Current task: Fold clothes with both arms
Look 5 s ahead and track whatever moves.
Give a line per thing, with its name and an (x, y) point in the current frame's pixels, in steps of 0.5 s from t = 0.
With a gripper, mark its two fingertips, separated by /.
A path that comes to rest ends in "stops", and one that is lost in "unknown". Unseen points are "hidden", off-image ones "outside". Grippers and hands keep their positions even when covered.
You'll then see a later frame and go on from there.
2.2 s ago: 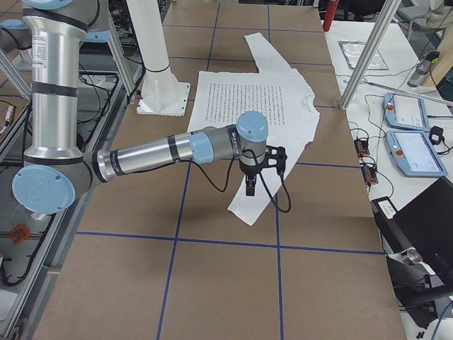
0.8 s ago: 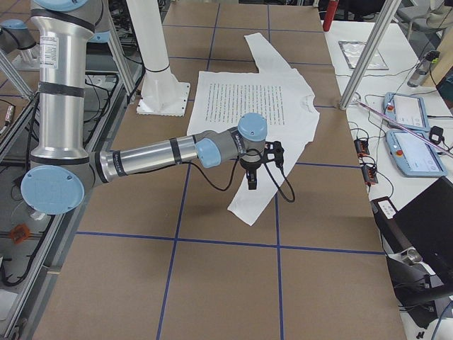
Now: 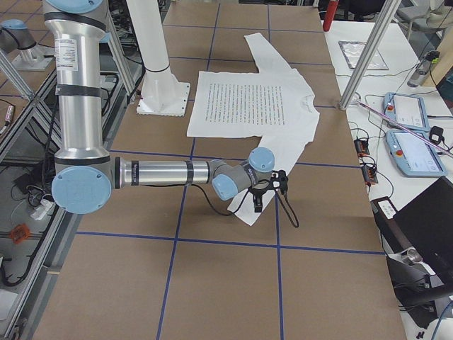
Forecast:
white long-sleeve printed shirt: (259, 117) (259, 117) (259, 116) (259, 115) (259, 114) (259, 109) (257, 105) (255, 101) stops
robot's right gripper: (255, 189)/(257, 209) (252, 204)/(253, 223) (249, 212)/(249, 229) (248, 220)/(248, 224) (256, 197)/(256, 197) (270, 142)/(270, 143) (278, 93)/(278, 93) (269, 65)/(269, 65) (258, 60)/(258, 61) (260, 61)/(260, 61) (265, 54)/(263, 60)

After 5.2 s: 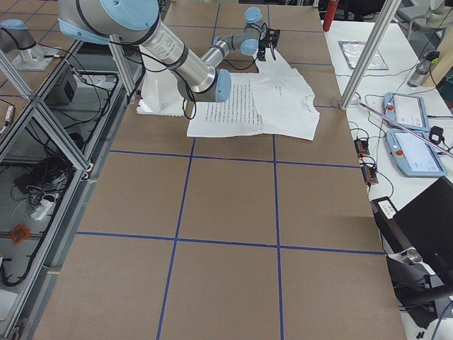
robot's left gripper: outside (265, 2)/(261, 5) (266, 14)/(262, 17) (269, 16)/(266, 19) (266, 17)/(262, 22) (262, 31)/(260, 35) (260, 34)/(258, 37) stops
robot's right gripper: (268, 50)/(265, 61) (279, 59)/(274, 74) (285, 79)/(278, 95) (287, 80)/(280, 97) (289, 82)/(281, 100) (285, 88)/(278, 106) stops

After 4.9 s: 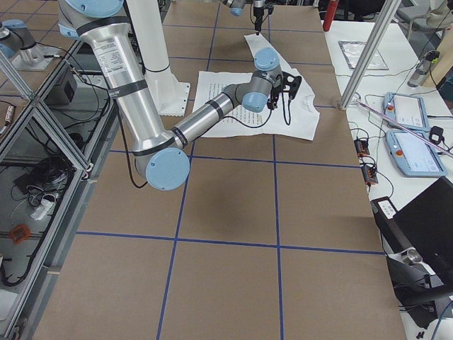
robot's left gripper: (259, 32)/(257, 36) (258, 33)/(256, 37) (258, 34)/(256, 37) (258, 36)/(258, 36) (262, 35)/(262, 35) (265, 40)/(265, 40) (264, 63)/(264, 63) (260, 91)/(260, 91) (255, 112)/(255, 112) (251, 118)/(251, 119) (256, 108)/(257, 111)
robot's right gripper: (283, 89)/(276, 107) (283, 90)/(276, 108) (282, 91)/(275, 109) (282, 91)/(274, 108) (281, 91)/(274, 109) (281, 102)/(275, 120) (286, 122)/(283, 142) (288, 130)/(283, 150) (287, 133)/(282, 153) (287, 135)/(282, 155) (285, 131)/(279, 150)

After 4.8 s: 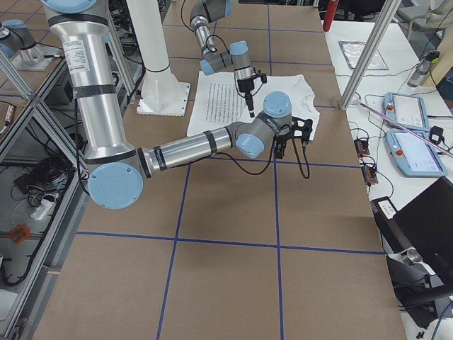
robot's left gripper: (253, 116)/(253, 118) (258, 92)/(259, 95) (260, 67)/(259, 70) (260, 60)/(259, 63) (259, 58)/(258, 61) (259, 58)/(258, 61) (259, 58)/(258, 61) (258, 58)/(258, 61) (258, 58)/(258, 61) (256, 57)/(257, 59) (233, 63)/(236, 65)
robot's right gripper: (287, 134)/(282, 155) (274, 118)/(267, 136) (235, 105)/(226, 120) (208, 112)/(199, 124) (200, 119)/(192, 129) (198, 127)/(190, 137) (196, 128)/(188, 137) (195, 128)/(188, 137) (192, 132)/(189, 135) (190, 130)/(190, 131) (190, 127)/(190, 128)

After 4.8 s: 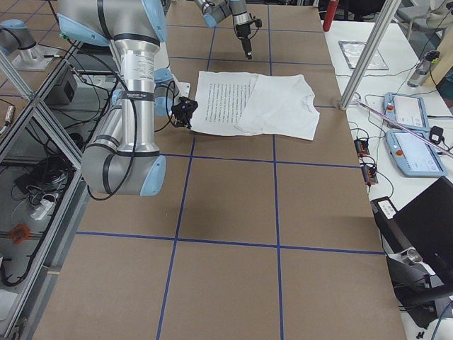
white long-sleeve printed shirt: (254, 105) (254, 105) (254, 105) (254, 105) (253, 105) (251, 104) (249, 104) (251, 103) (259, 103) (266, 103) (271, 103)
robot's left gripper: (246, 59)/(248, 61) (219, 68)/(221, 71) (207, 71)/(210, 75) (203, 70)/(206, 75) (199, 72)/(202, 76) (200, 74)/(200, 74) (193, 73)/(193, 73) (196, 64)/(196, 64) (221, 54)/(221, 54) (254, 54)/(254, 54) (274, 57)/(274, 57)
robot's right gripper: (190, 128)/(190, 128) (190, 127)/(190, 128) (190, 127)/(190, 127) (190, 126)/(190, 127) (190, 126)/(190, 126) (190, 126)/(190, 126) (187, 124)/(187, 124) (189, 118)/(188, 118) (215, 108)/(215, 109) (248, 107)/(248, 107) (278, 113)/(278, 113)

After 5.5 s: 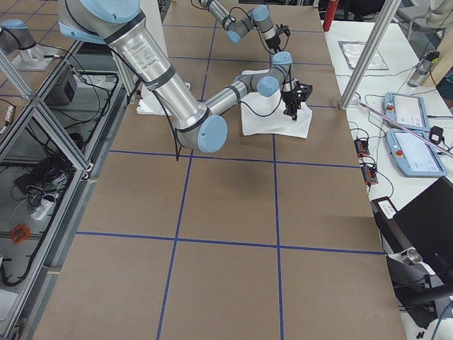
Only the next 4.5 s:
robot's left gripper: (283, 64)/(283, 65) (287, 69)/(287, 69) (288, 70)/(288, 70) (288, 70)/(288, 70) (289, 69)/(289, 69) (292, 63)/(293, 66) (293, 61)/(295, 63) stops
robot's right gripper: (295, 120)/(295, 120) (300, 127)/(300, 127) (301, 129)/(300, 129) (302, 130)/(302, 130) (303, 128)/(302, 130) (299, 117)/(292, 126) (270, 120)/(261, 130) (256, 126)/(246, 136) (253, 130)/(248, 135) (249, 129)/(249, 130)

